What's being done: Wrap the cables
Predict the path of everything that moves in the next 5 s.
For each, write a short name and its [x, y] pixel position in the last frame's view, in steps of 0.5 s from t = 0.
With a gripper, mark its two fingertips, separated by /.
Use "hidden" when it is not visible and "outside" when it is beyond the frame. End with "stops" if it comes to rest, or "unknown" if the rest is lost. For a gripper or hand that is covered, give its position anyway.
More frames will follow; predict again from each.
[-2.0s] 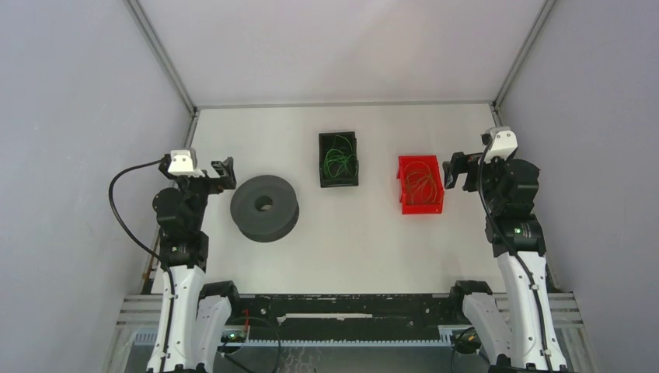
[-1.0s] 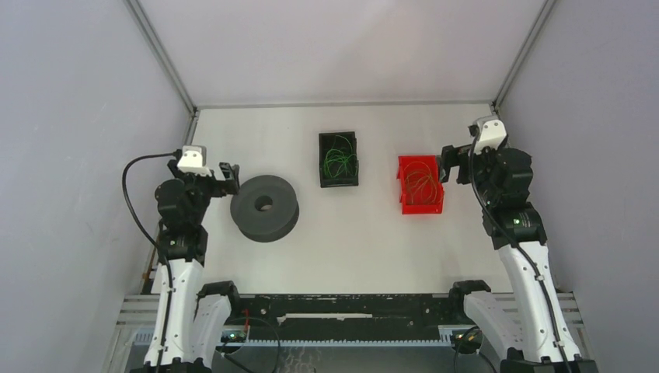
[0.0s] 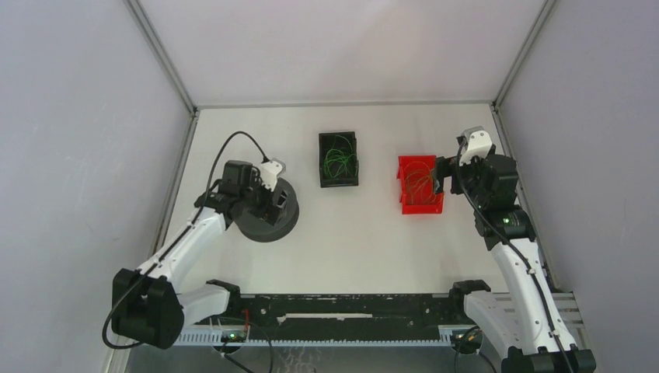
dark grey spool: [265, 208] [275, 213] [299, 222] [317, 228] stops
robot's left gripper: [263, 200]/[285, 214] [274, 210]/[294, 221] [312, 225]/[326, 244] [327, 227]/[338, 249] [303, 178]/[321, 200] [288, 169]/[309, 186] stops
robot's right gripper: [433, 171]/[464, 163] [435, 170]/[466, 163] [439, 171]/[470, 165] [434, 176]/[464, 169] [420, 184]/[443, 176] [414, 187]/[431, 171] [421, 183]/[425, 177] [430, 147]/[430, 147] [418, 165]/[434, 154] [419, 172]/[432, 166] [422, 171]/[425, 170]

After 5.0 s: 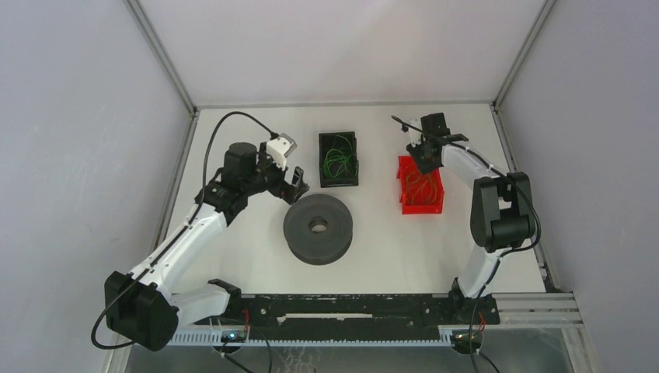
thin green cable: [420, 184] [422, 176] [423, 163] [398, 199] [393, 171] [391, 181] [393, 191] [391, 192] [385, 165] [362, 181] [352, 205]
robot's left gripper: [287, 170]/[308, 187] [285, 170]/[306, 188] [299, 147]/[317, 172] [331, 163]/[338, 195] [359, 163]/[368, 191] [356, 154]/[365, 182] [370, 171]/[372, 198] [379, 191]/[379, 195] [333, 140]/[333, 140] [323, 107]/[323, 107] [306, 88]/[306, 88]
robot's right gripper: [421, 171]/[426, 169] [428, 132]/[428, 132] [478, 52]/[478, 52] [431, 76]/[431, 76] [417, 83]/[417, 83] [423, 96]/[423, 96] [421, 102]/[421, 102] [425, 102]/[425, 102] [485, 98]/[485, 98] [526, 111]/[526, 111] [605, 120]/[605, 120]

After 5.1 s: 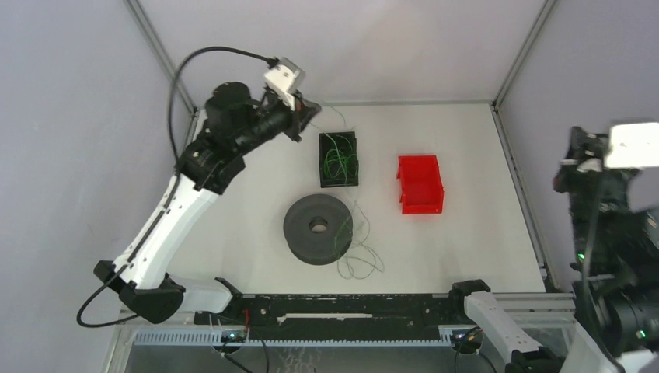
red plastic bin: [420, 184] [420, 184] [420, 184] [422, 173] [424, 156] stops
thin green cable: [349, 211] [368, 223] [374, 225] [373, 227] [373, 228] [372, 228] [376, 225] [387, 215] [394, 204] [401, 194] [402, 196]
robot's left gripper: [321, 107]/[321, 107] [354, 151]/[354, 151] [364, 177]/[364, 177] [365, 184]/[365, 184] [365, 183]/[365, 183] [367, 174]/[367, 174] [369, 175]/[369, 175] [362, 163]/[369, 184] [381, 186]/[382, 211] [397, 195]/[401, 214] [399, 200]/[407, 213]
robot's right gripper: [573, 123]/[573, 123] [434, 169]/[446, 165] [428, 178]/[442, 176] [438, 156]/[440, 156] [427, 142]/[444, 140] [385, 178]/[393, 162] [374, 183]/[374, 183] [412, 124]/[412, 124] [415, 115]/[415, 115] stops

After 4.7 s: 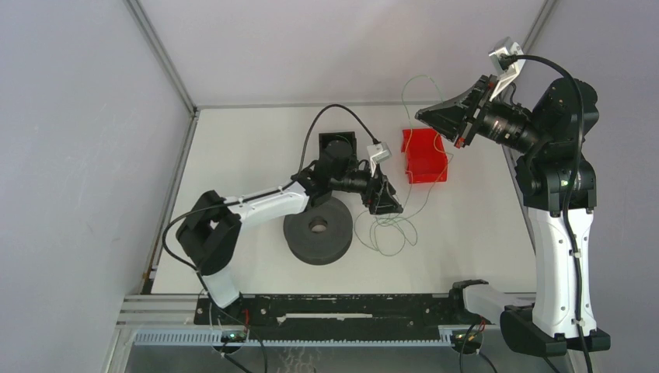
thin green cable: [402, 195] [402, 196] [403, 196] [403, 197] [404, 198] [404, 189] [396, 173] [403, 183] [411, 202] [405, 217] [398, 218]
robot's left gripper: [397, 194]/[403, 210] [403, 203]/[409, 216] [375, 185]/[386, 195] [396, 208]/[402, 220] [403, 212]/[408, 219] [400, 209]/[400, 209] [366, 142]/[366, 142] [363, 136]/[363, 136] [364, 163]/[364, 163] stops
robot's right gripper: [418, 111]/[418, 111] [420, 110]/[420, 110] [419, 116]/[419, 116] [418, 117]/[418, 117] [418, 119]/[418, 119] [438, 112]/[438, 112] [499, 118]/[499, 118] [524, 131]/[524, 131] [448, 182]/[469, 166] [388, 176]/[399, 154] [363, 170]/[373, 153]

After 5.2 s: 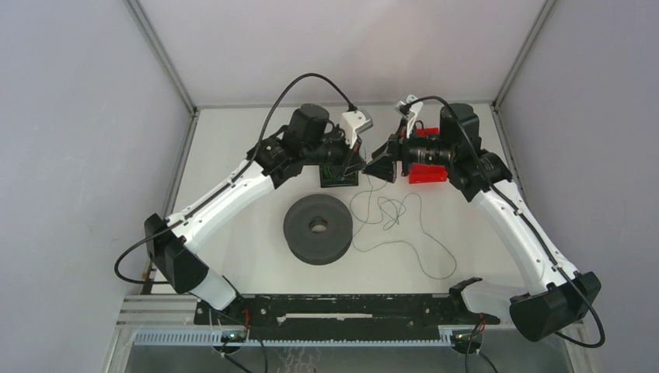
robot's left gripper: [367, 167]/[367, 167] [368, 167]/[368, 167] [368, 167]/[368, 167] [369, 170]/[369, 172] [333, 136]/[340, 155] [342, 156]/[347, 176] [359, 171]/[366, 188] [367, 187]/[367, 187] [352, 162]/[352, 162] [344, 158]/[344, 158] [344, 158]/[344, 158]
robot's right gripper: [362, 169]/[371, 156] [358, 167]/[364, 158] [357, 169]/[360, 163] [372, 161]/[372, 161] [386, 180]/[386, 180] [383, 185]/[383, 185] [378, 188]/[378, 188] [382, 187]/[382, 187] [387, 198]/[390, 190] [375, 184]/[383, 171] [359, 181]/[365, 173]

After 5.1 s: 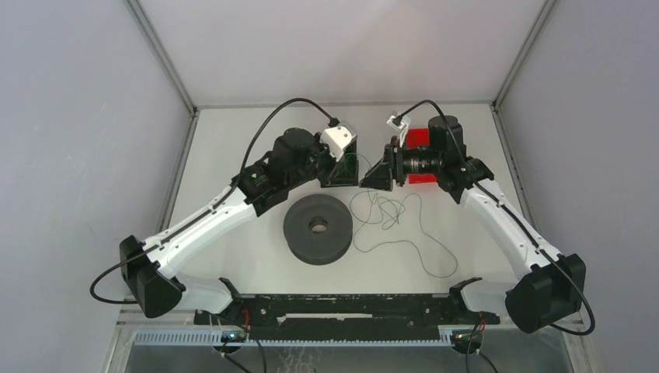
dark grey spool: [318, 229] [318, 229] [318, 229] [318, 229] [318, 229] [319, 228] [319, 228] [324, 230] [331, 226] [339, 217] [341, 216]
robot's left gripper: [344, 158]/[344, 158] [345, 159]/[345, 159] [327, 142]/[343, 161] [322, 212]/[325, 240] [324, 226]/[323, 254] [323, 234]/[321, 261] [322, 233]/[321, 260] [324, 240]/[324, 263] [330, 228]/[332, 249] [339, 218]/[341, 235] [339, 215]/[342, 227]
robot's right gripper: [359, 184]/[364, 177] [365, 178]/[365, 178] [377, 179]/[377, 179] [394, 186]/[394, 186] [398, 186]/[398, 186] [399, 187]/[399, 187] [399, 187]/[399, 187] [402, 185]/[402, 185] stops

